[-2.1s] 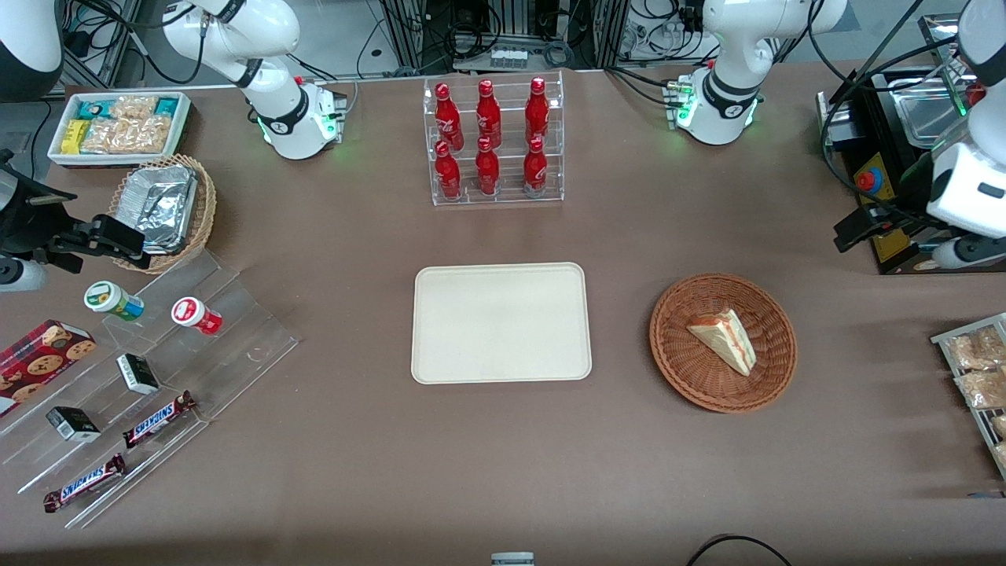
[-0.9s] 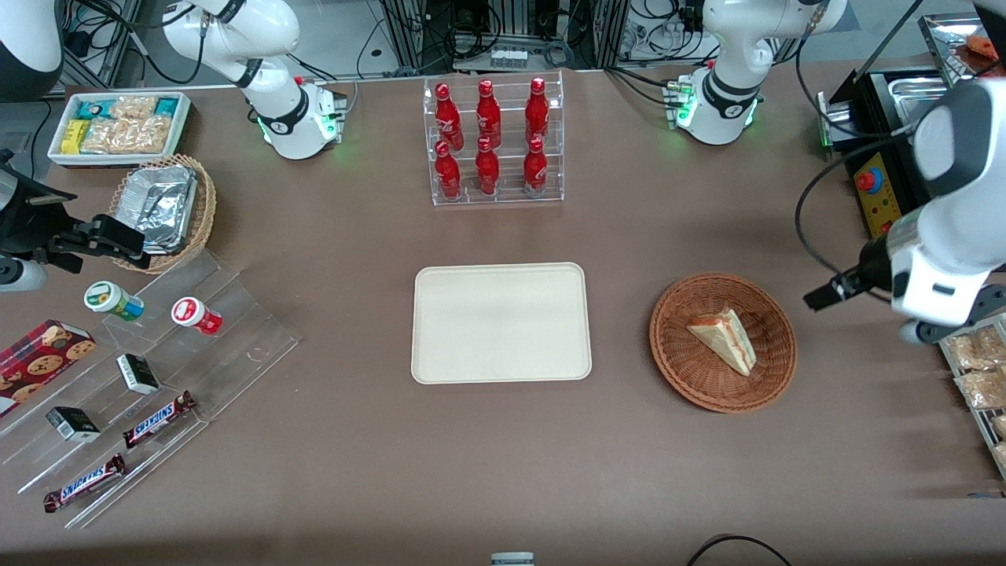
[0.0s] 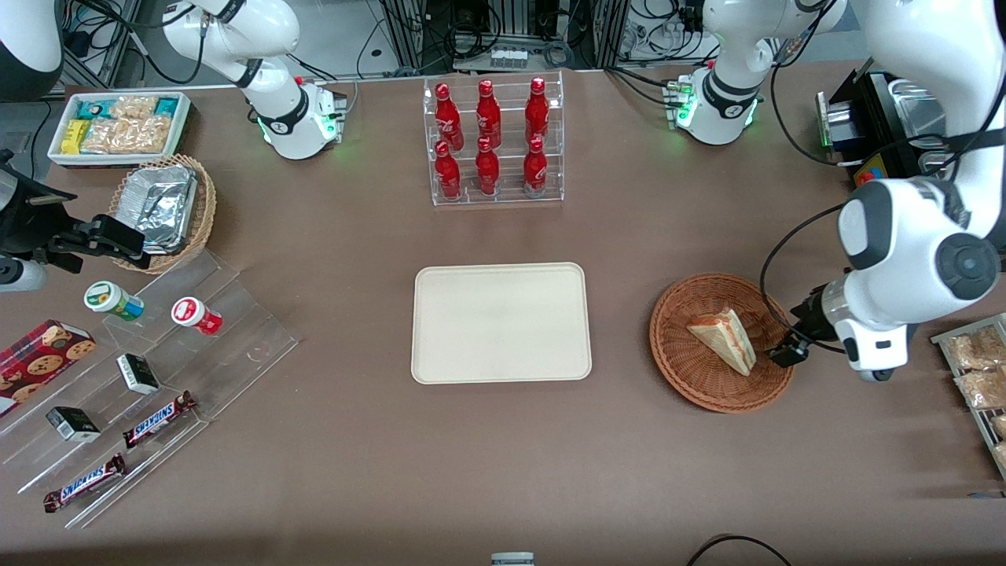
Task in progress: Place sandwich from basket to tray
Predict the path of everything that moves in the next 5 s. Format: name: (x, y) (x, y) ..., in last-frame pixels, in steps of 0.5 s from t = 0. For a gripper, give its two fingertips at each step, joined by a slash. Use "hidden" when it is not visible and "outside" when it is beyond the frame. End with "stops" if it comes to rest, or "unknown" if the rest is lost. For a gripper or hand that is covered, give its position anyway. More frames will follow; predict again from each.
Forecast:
triangular sandwich: (725, 340) (725, 340) (725, 340) (725, 340) (725, 340) (725, 340) (726, 340) (725, 336) (665, 329) (595, 332) (547, 345)
gripper: (771, 353)/(794, 315) (750, 360)/(770, 322) (722, 355)/(743, 317) (721, 345)/(742, 309) (721, 339)/(741, 304) (719, 338)/(738, 304) (720, 331)/(729, 314) (725, 325)/(730, 316) (668, 315)/(673, 310) (587, 311)/(594, 307) (540, 328)/(547, 326)

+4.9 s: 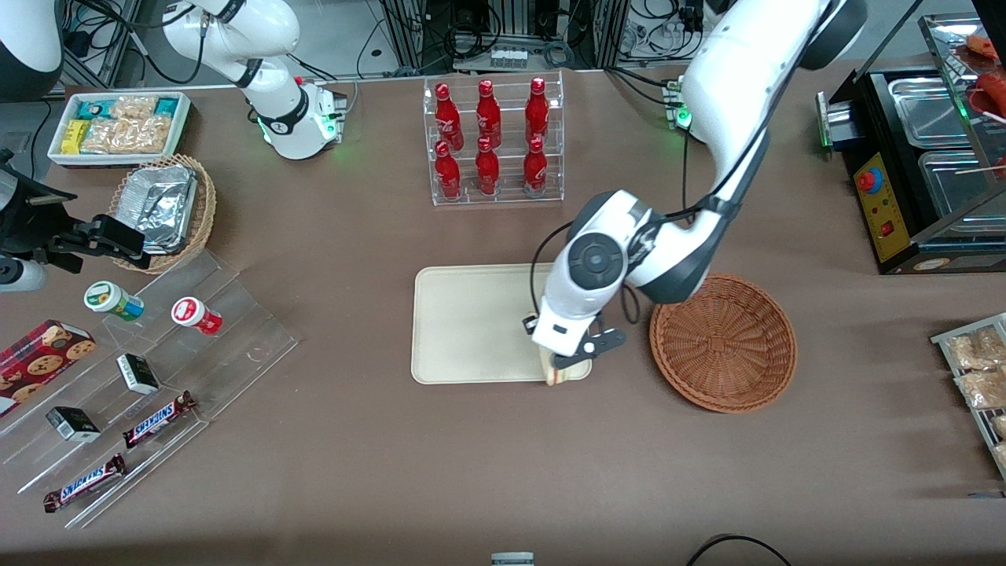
triangular sandwich: (553, 346) (523, 339) (520, 334) (516, 328) stops
gripper: (548, 328)/(555, 325) (520, 319)/(526, 318) (512, 302)/(518, 301) (514, 305)/(521, 303) (505, 306)/(521, 303) (479, 310)/(522, 299) (562, 333)/(612, 315) (659, 327)/(715, 309) (725, 290)/(783, 270) (788, 267)/(846, 246) (814, 274)/(874, 252)

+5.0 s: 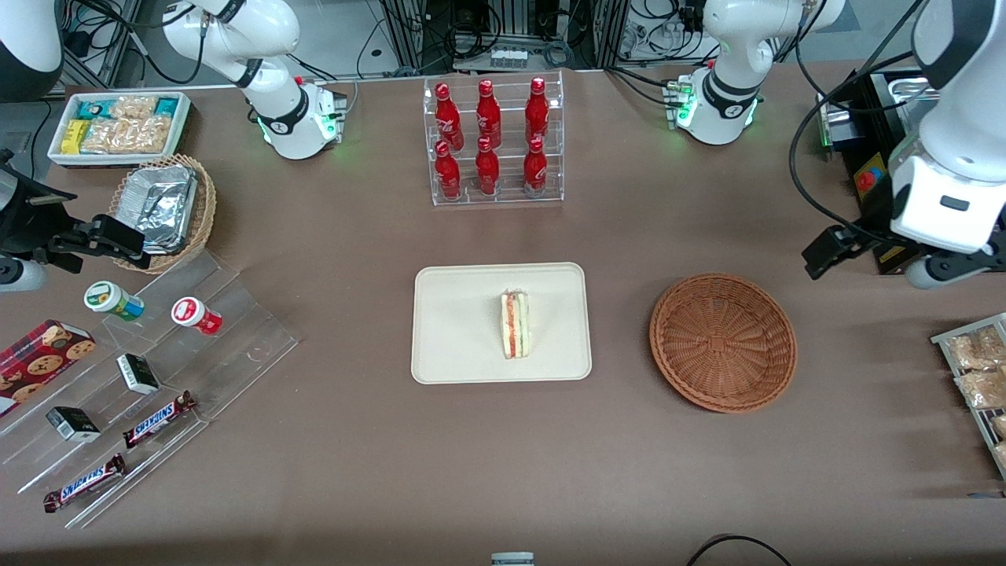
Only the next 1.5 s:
gripper: (813, 273)/(873, 251) (839, 289)/(893, 264) (865, 283)/(920, 262) (875, 276)/(933, 259)

